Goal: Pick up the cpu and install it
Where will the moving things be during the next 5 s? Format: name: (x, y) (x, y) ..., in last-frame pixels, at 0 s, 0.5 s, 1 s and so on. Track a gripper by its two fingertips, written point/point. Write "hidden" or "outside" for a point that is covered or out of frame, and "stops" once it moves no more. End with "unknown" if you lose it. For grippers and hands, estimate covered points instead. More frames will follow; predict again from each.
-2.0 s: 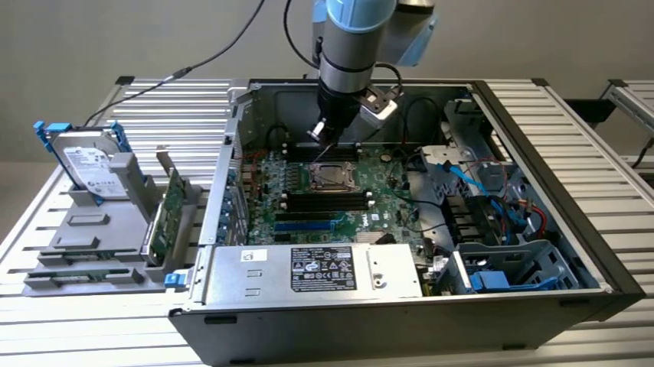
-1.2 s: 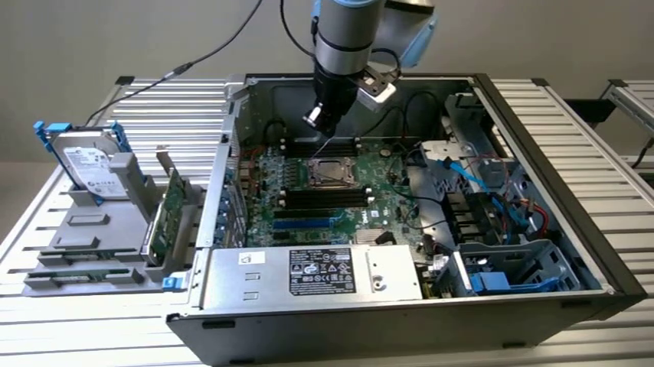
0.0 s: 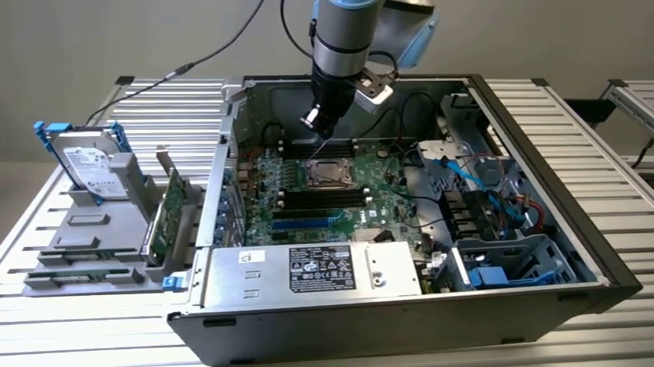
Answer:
gripper: (325, 136)/(325, 136) (325, 139)/(325, 139) (324, 142)/(324, 142) (319, 143)/(319, 143) (315, 144)/(315, 144) (314, 145)/(315, 145) (315, 146)/(315, 146) (315, 147)/(316, 147) (316, 147)/(316, 147) (319, 147)/(319, 147) (321, 148)/(322, 147)

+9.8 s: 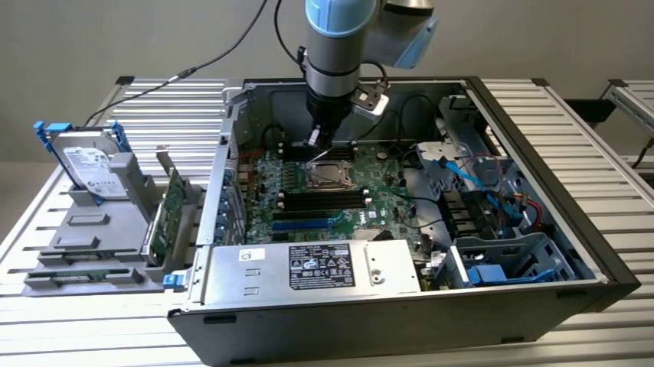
gripper: (324, 149)/(325, 149) (323, 145)/(323, 145) (320, 142)/(320, 142) (317, 140)/(317, 140) (314, 142)/(314, 141) (310, 144)/(310, 143) (309, 144)/(309, 144) (309, 144)/(309, 144) (308, 145)/(308, 144) (307, 146)/(307, 146) (306, 150)/(306, 150)

